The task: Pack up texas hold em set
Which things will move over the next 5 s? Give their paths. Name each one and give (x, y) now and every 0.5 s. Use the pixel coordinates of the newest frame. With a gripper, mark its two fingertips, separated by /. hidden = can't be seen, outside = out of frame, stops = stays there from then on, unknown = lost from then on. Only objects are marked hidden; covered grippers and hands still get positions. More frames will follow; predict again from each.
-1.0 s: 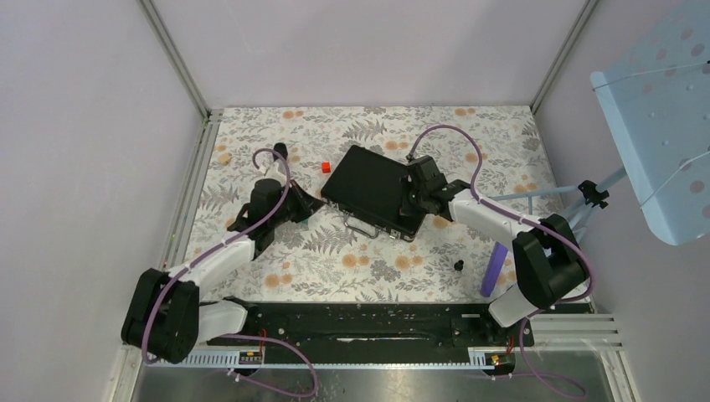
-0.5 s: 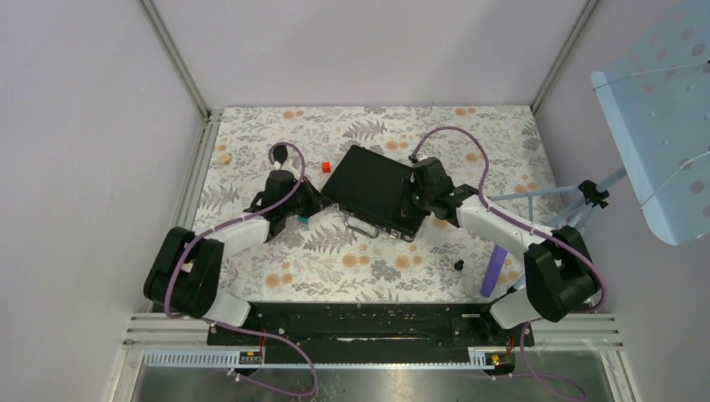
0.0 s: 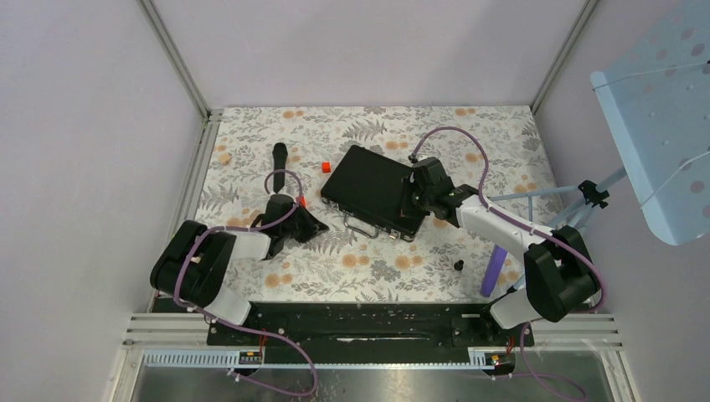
robot's left gripper: (327, 227)/(327, 227) (325, 210)/(325, 209) (330, 213)/(330, 212) (329, 223)/(330, 222) (330, 191)/(330, 191) (331, 220)/(331, 220) (325, 222)/(326, 222) (330, 213)/(330, 212) (332, 214)/(333, 214) (344, 179)/(344, 179) (369, 196)/(370, 196)
robot's right gripper: (397, 211)/(397, 211) (397, 211)/(397, 211) (397, 211)/(397, 211) (397, 211)/(397, 211) (398, 212)/(398, 212) (398, 212)/(398, 212) (398, 213)/(398, 213) (401, 214)/(401, 214) (402, 215)/(402, 215) (401, 218)/(401, 218) (399, 225)/(399, 225)

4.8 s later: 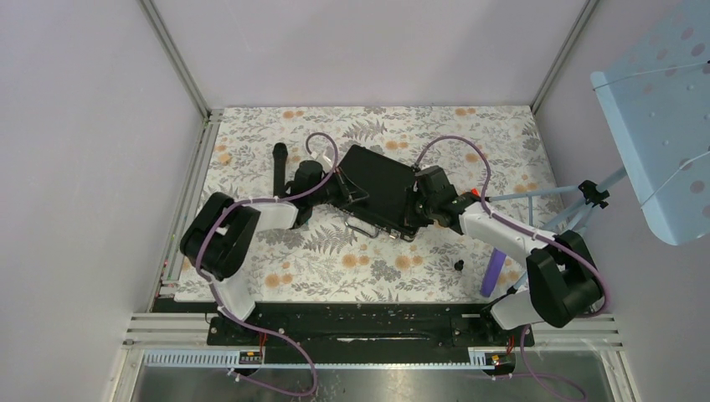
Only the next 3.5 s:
robot's left gripper: (367, 193)/(367, 193) (370, 197)/(370, 196) (371, 197)/(371, 197) (371, 197)/(372, 197) (371, 197)/(372, 197) (371, 198)/(371, 198) (331, 181)/(346, 176) (262, 227)/(292, 218)
robot's right gripper: (400, 221)/(400, 221) (393, 233)/(393, 233) (389, 224)/(389, 224) (386, 234)/(386, 234) (397, 246)/(397, 246) (413, 250)/(413, 250) (420, 225)/(434, 226) (444, 232)/(472, 234)

